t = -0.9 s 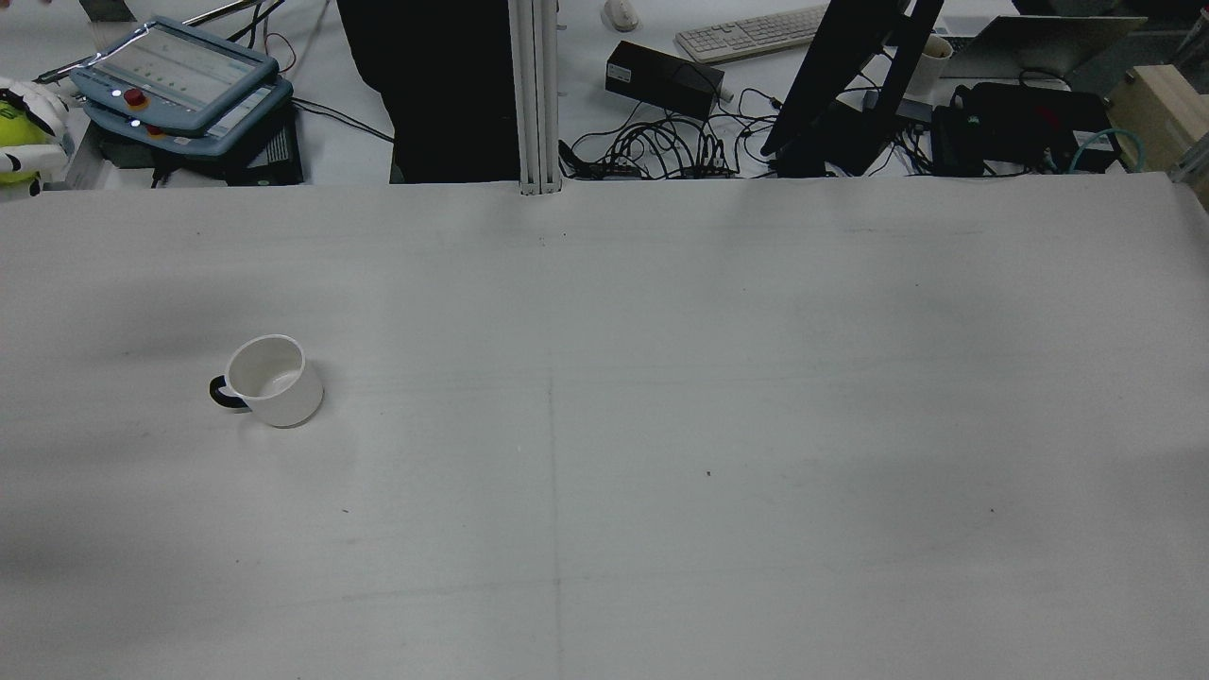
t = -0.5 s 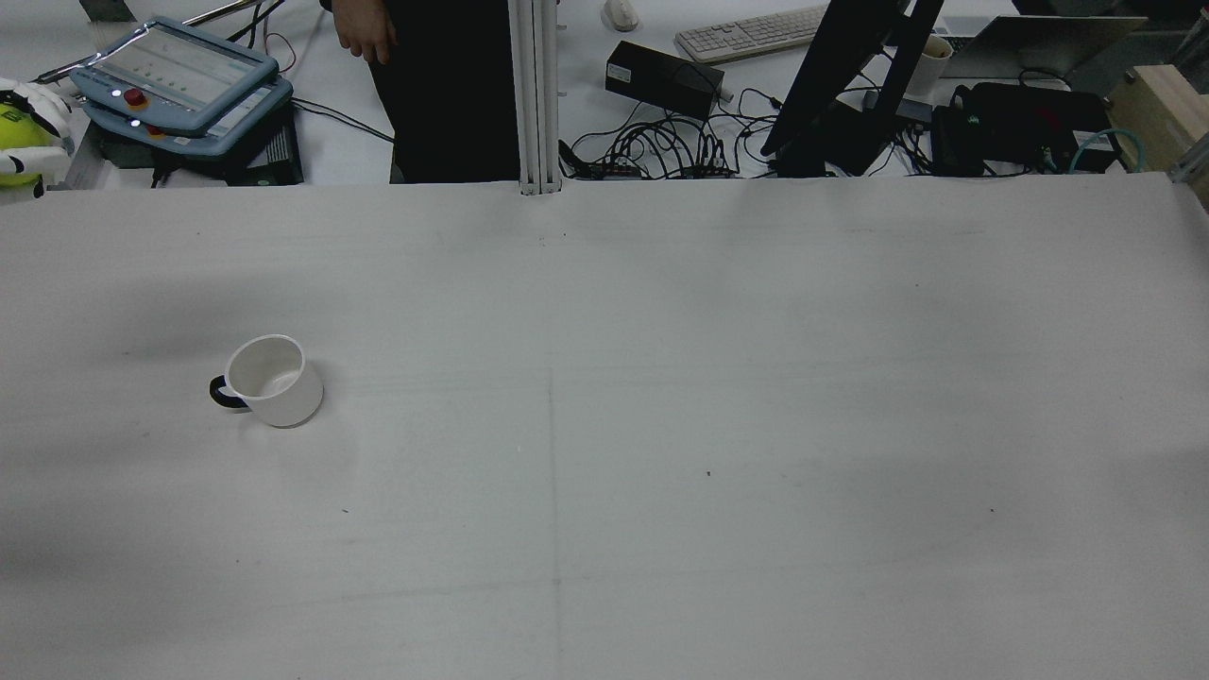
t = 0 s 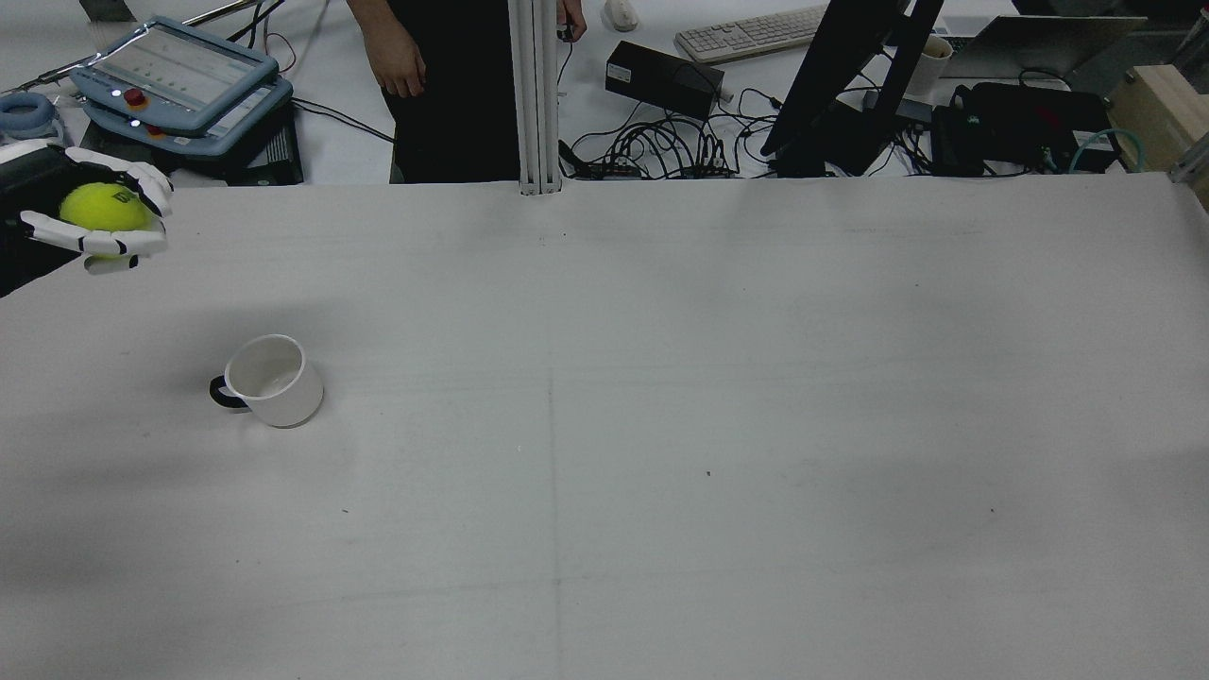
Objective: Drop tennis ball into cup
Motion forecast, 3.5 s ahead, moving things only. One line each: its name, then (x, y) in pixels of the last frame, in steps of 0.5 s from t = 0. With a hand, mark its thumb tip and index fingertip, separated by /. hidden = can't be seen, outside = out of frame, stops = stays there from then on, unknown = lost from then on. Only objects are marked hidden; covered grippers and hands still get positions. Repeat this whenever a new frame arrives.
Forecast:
yellow tennis ball: (106, 215) (177, 277) (198, 295) (212, 302) (236, 331) (250, 347) (264, 364) (276, 378)
black and white robot hand: (162, 242)/(162, 215) (228, 306)/(238, 273) (247, 329)/(265, 287) (256, 326)/(281, 270) (270, 315)/(289, 210) outside outside outside
human hand on the left: (423, 79)/(416, 96) (410, 70)/(402, 87) (414, 74)/(405, 93) (416, 77)/(406, 96) (412, 78)/(403, 96) (399, 78)/(392, 96) (385, 79)/(380, 95) (374, 79)/(370, 94)
human hand on the right: (561, 28)/(572, 42) (563, 59)/(578, 67) (568, 66)/(583, 74) (567, 66)/(582, 76) (567, 67)/(581, 77) (566, 72)/(580, 82) stops

